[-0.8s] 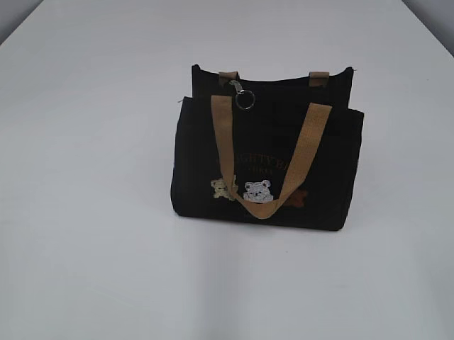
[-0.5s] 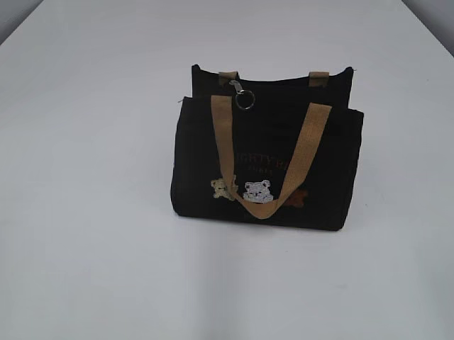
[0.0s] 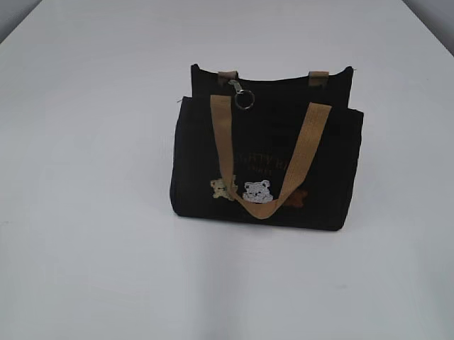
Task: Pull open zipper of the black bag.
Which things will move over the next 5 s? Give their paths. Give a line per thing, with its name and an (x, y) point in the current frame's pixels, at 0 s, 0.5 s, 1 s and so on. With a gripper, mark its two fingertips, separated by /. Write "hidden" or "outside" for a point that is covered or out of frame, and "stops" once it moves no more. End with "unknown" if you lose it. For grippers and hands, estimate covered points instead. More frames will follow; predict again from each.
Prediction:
metal zipper pull with ring: (243, 96) (243, 96) (245, 96) (247, 96) (248, 96) (246, 95) (255, 86) (300, 89) (330, 96) (327, 96) (324, 94)
robot's left gripper: outside (24, 86)/(41, 98) (159, 127)/(168, 146) (217, 136)/(218, 140) (217, 136)/(219, 140) (217, 136)/(219, 140) (217, 137)/(219, 140) (218, 136)/(219, 140) (208, 140)/(218, 149) (106, 142)/(124, 146) outside
robot's right gripper: outside outside outside outside (307, 93)/(318, 69) (250, 100)/(257, 78) (248, 95)/(248, 95) (348, 79)/(348, 79) (365, 107)/(389, 107) outside outside

